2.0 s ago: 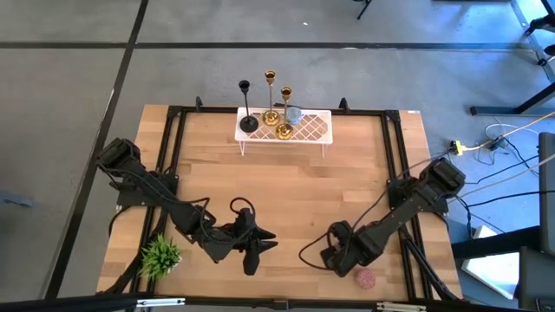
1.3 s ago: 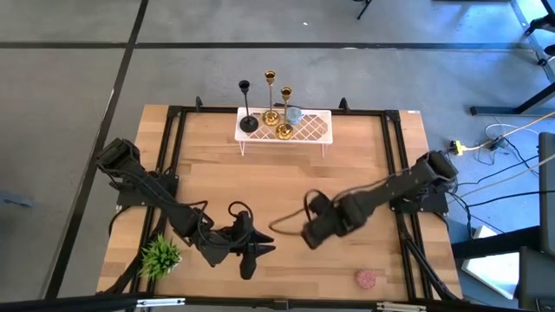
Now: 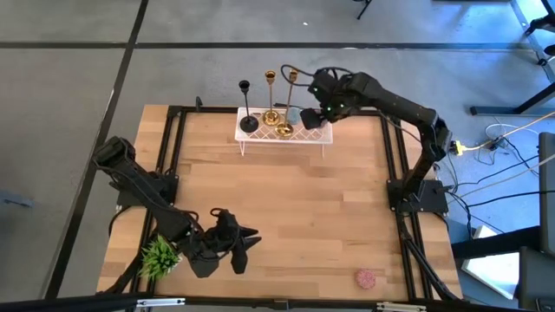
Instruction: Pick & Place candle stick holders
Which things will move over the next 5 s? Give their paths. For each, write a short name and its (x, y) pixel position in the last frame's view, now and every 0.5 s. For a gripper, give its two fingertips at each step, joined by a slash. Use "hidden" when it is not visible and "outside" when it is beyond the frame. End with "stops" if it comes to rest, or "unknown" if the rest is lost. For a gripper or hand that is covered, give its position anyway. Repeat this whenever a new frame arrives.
purple patterned candle tin: hidden hidden hidden hidden (318, 140) (315, 131) (312, 133) stops
robot's left gripper: (258, 232)/(261, 238) (253, 228)/(256, 233) (253, 228)/(256, 234) (253, 228)/(256, 234) (253, 228)/(256, 234) (253, 222)/(257, 227) (252, 225)/(255, 229) stops
robot's right gripper: (311, 125)/(326, 120) (310, 129)/(324, 123) (307, 134)/(322, 128) (307, 142)/(321, 134) (320, 153)/(324, 137) (318, 141)/(320, 125) (316, 142)/(318, 126) (313, 140)/(316, 124) stops

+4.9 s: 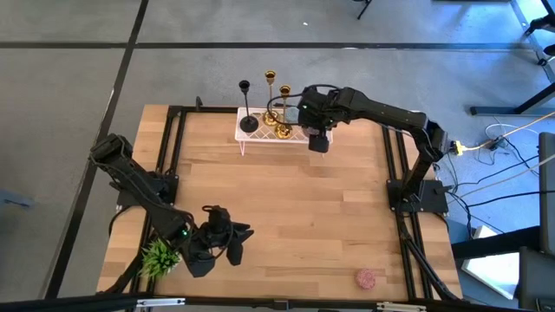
robot's left gripper: (250, 227)/(254, 231) (250, 227)/(254, 232) (250, 227)/(254, 232) (250, 227)/(253, 232) (250, 228)/(253, 232) (250, 228)/(253, 232) (250, 229)/(253, 234) (250, 228)/(253, 233) (250, 228)/(253, 233) (250, 232)/(253, 238) (249, 238)/(252, 244)
robot's right gripper: (312, 138)/(315, 121) (312, 140)/(314, 123) (312, 140)/(314, 123) (312, 140)/(314, 123) (312, 141)/(316, 119) (315, 139)/(319, 118) (315, 141)/(318, 118) (314, 148)/(319, 125) (318, 182)/(325, 163) (336, 240)/(338, 216) (356, 261)/(367, 237)

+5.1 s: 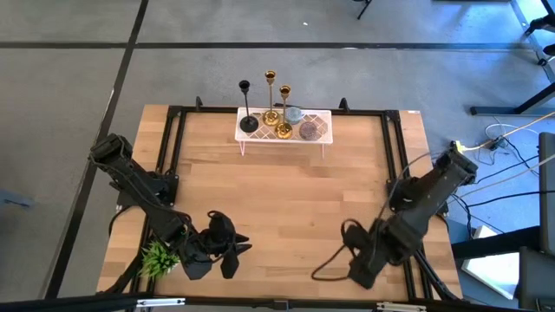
robot's right gripper: (357, 268)/(369, 245) (369, 289)/(390, 276) (358, 291)/(380, 282) (353, 288)/(373, 277) (355, 289)/(371, 273) (353, 283)/(366, 272) (334, 283)/(339, 265) (330, 280)/(333, 260) (335, 281)/(339, 261) (334, 235)/(341, 218) (336, 161)/(348, 147)

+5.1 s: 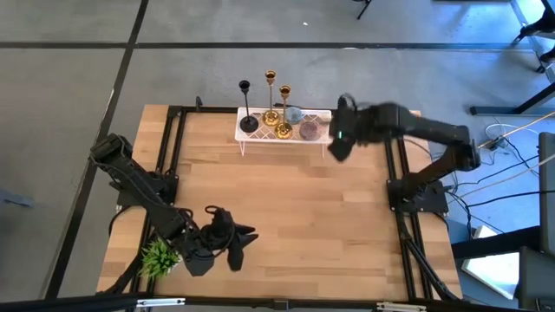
pink patterned candle tin: hidden (355, 111) (341, 111) (328, 111) (325, 113) (323, 114) (321, 113) stops
robot's right gripper: (340, 143)/(353, 130) (342, 112)/(359, 110) (322, 123)/(338, 121) (317, 111)/(333, 110) (314, 115)/(329, 114) (313, 115)/(329, 114) (309, 114)/(325, 114) stops

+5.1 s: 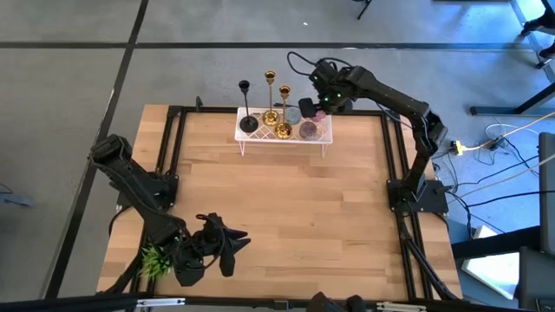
robot's left gripper: (248, 234)/(250, 240) (248, 234)/(250, 240) (247, 235)/(250, 241) (247, 235)/(250, 241) (247, 234)/(250, 239) (245, 197)/(247, 198) (250, 190)/(250, 190) stops
robot's right gripper: (307, 117)/(323, 114) (305, 116)/(321, 113) (305, 116)/(321, 112) (307, 113)/(322, 109) (296, 103)/(310, 100) (295, 103)/(306, 95) (301, 102)/(305, 100) (306, 111)/(306, 111) (305, 112)/(305, 112) (309, 113)/(309, 113) (313, 112)/(313, 112)

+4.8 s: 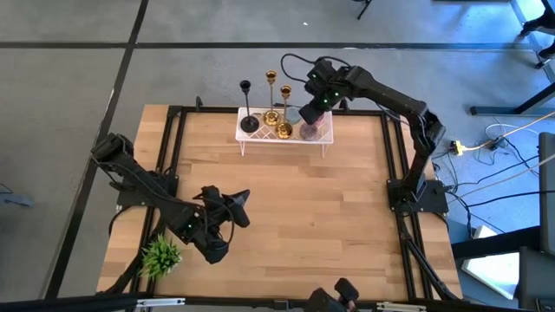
robot's left gripper: (249, 191)/(249, 191) (249, 191)/(249, 191) (249, 191)/(249, 191) (250, 189)/(250, 189) (250, 192)/(250, 192) (247, 195)/(247, 195) (244, 201)/(244, 201) (248, 193)/(248, 193) (255, 170)/(255, 170) (262, 155)/(262, 155) (263, 155)/(263, 155)
robot's right gripper: (311, 112)/(311, 112) (313, 112)/(313, 112) (309, 100)/(309, 100) (303, 102)/(303, 102) (305, 98)/(305, 98) (338, 107)/(338, 107) (351, 170)/(351, 170) (330, 240)/(330, 240) (351, 226)/(351, 226) (361, 190)/(361, 190) (357, 188)/(357, 188)

